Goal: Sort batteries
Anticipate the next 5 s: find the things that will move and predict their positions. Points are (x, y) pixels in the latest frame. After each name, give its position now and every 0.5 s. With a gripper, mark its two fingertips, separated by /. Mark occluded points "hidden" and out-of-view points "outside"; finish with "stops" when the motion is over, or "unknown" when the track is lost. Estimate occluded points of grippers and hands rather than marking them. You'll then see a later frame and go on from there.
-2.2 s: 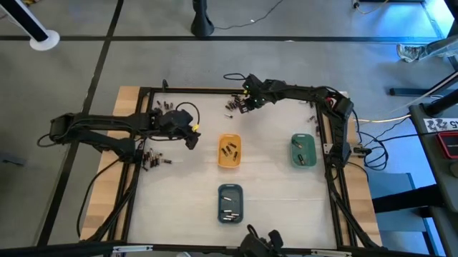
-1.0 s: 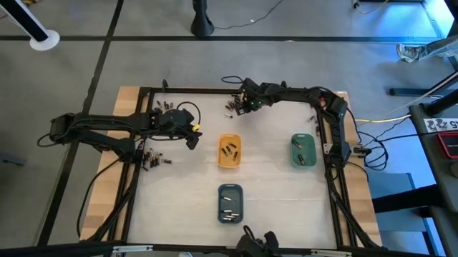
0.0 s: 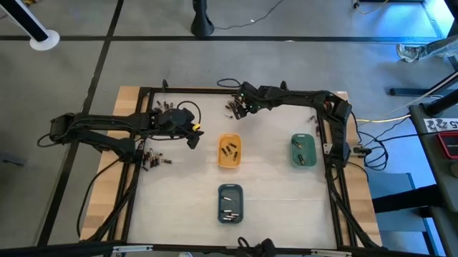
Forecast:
silver battery with dark end: hidden (303, 102) (303, 102) (303, 102) (303, 102) (303, 102) hidden hidden hidden hidden (286, 111)
robot's right gripper: (240, 111)/(250, 107) (272, 107)/(282, 101) (295, 102)/(306, 99) (294, 102)/(305, 100) (298, 105)/(306, 98) (299, 107)/(306, 99) (299, 110)/(306, 102) (298, 109)/(305, 104) (296, 109)/(300, 107) (290, 102)/(295, 100) (282, 108)/(286, 106)

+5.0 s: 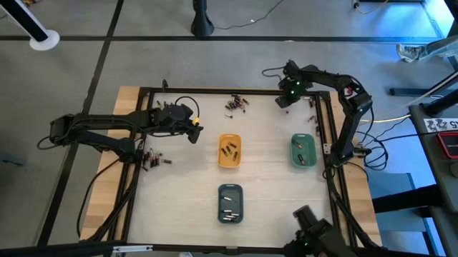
silver battery with dark end: (286, 111) (283, 120) (283, 141) (286, 169) (283, 183) hidden hidden hidden hidden hidden hidden
robot's right gripper: (282, 108)/(286, 106) (278, 119)/(280, 114) (279, 130)/(282, 125) (275, 126)/(278, 122) (274, 177)/(276, 171) (279, 200)/(282, 193) (277, 208)/(279, 201) (276, 203)/(276, 202) (248, 186)/(248, 186) (230, 191)/(230, 191) (232, 192)/(231, 190)

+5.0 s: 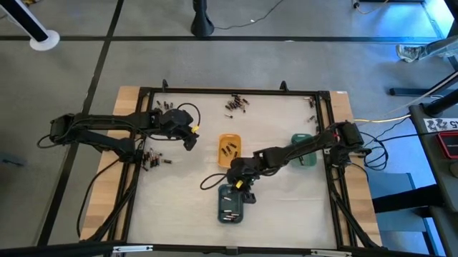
robot's left gripper: (195, 131)/(199, 135) (195, 131)/(198, 136) (170, 152)/(174, 155) (164, 162)/(166, 167) (165, 159)/(166, 166) (167, 159)/(167, 165) (167, 162)/(167, 165) (180, 161)/(180, 162) (206, 152)/(206, 153) (241, 138)/(241, 140) (244, 140)/(244, 141)
robot's right gripper: (232, 192)/(231, 190) (232, 191)/(231, 187) (243, 169)/(242, 165) (251, 157)/(250, 153) (256, 151)/(255, 147) (267, 144)/(267, 140) (279, 139)/(280, 134) (278, 141)/(279, 138) (284, 142)/(286, 139) (263, 134)/(263, 129) (247, 137)/(249, 126)

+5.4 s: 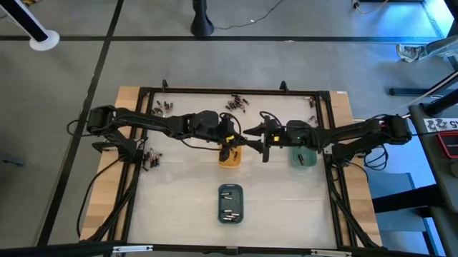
black and copper battery: (244, 138) (243, 138) (247, 138) (278, 137) hidden hidden hidden (298, 148) stops
robot's left gripper: (246, 140)/(246, 142) (247, 139)/(247, 142) (245, 137)/(245, 143) (228, 139)/(229, 146) (231, 136)/(233, 143) (231, 137)/(232, 143) (230, 137)/(231, 144) (175, 148)/(178, 154) (161, 148)/(164, 154) (158, 150)/(160, 156) (156, 152)/(158, 157)
robot's right gripper: (242, 140)/(243, 132) (242, 139)/(242, 136) (244, 140)/(244, 138) (276, 135)/(277, 134) (301, 148)/(302, 147) (302, 153)/(305, 151) (297, 149)/(300, 146) (281, 128)/(284, 124) (279, 132)/(282, 127) (278, 133)/(281, 128) (275, 131)/(278, 126)

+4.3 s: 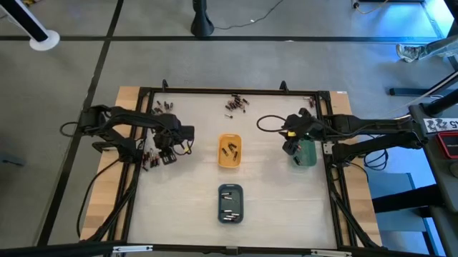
robot's left gripper: (159, 149)/(162, 155) (156, 151)/(158, 157) (157, 154)/(157, 155) (178, 146)/(178, 147) (211, 174)/(211, 174) (225, 189)/(224, 189) (227, 181)/(226, 181) (225, 195)/(225, 196) (226, 194)/(224, 198) (222, 184)/(220, 188) (196, 154)/(196, 159)
robot's right gripper: (279, 133)/(282, 128) (277, 132)/(280, 128) (274, 130)/(276, 126) (274, 131)/(276, 126) (272, 130)/(275, 126) (267, 133)/(269, 129) (263, 139)/(266, 135) (263, 137)/(266, 132) (263, 137)/(266, 132) (264, 137)/(266, 132) (267, 129)/(270, 125)

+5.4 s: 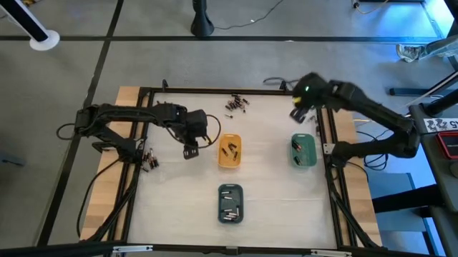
black and copper battery: (298, 148) (298, 148) (298, 148) (298, 148) (298, 148) (298, 149) (298, 151) (298, 153) (296, 155) (296, 155) (293, 158)
robot's left gripper: (196, 144)/(196, 149) (202, 143)/(203, 148) (205, 145)/(205, 150) (205, 148)/(205, 153) (206, 148)/(206, 153) stops
robot's right gripper: (295, 103)/(298, 99) (318, 118)/(320, 114) (319, 126)/(321, 121) (321, 134)/(322, 122) (319, 136)/(319, 124) (320, 136)/(320, 124) (319, 136)/(319, 124) (318, 135)/(322, 125) (319, 139)/(319, 139) (319, 144)/(319, 144) (310, 147)/(310, 147)

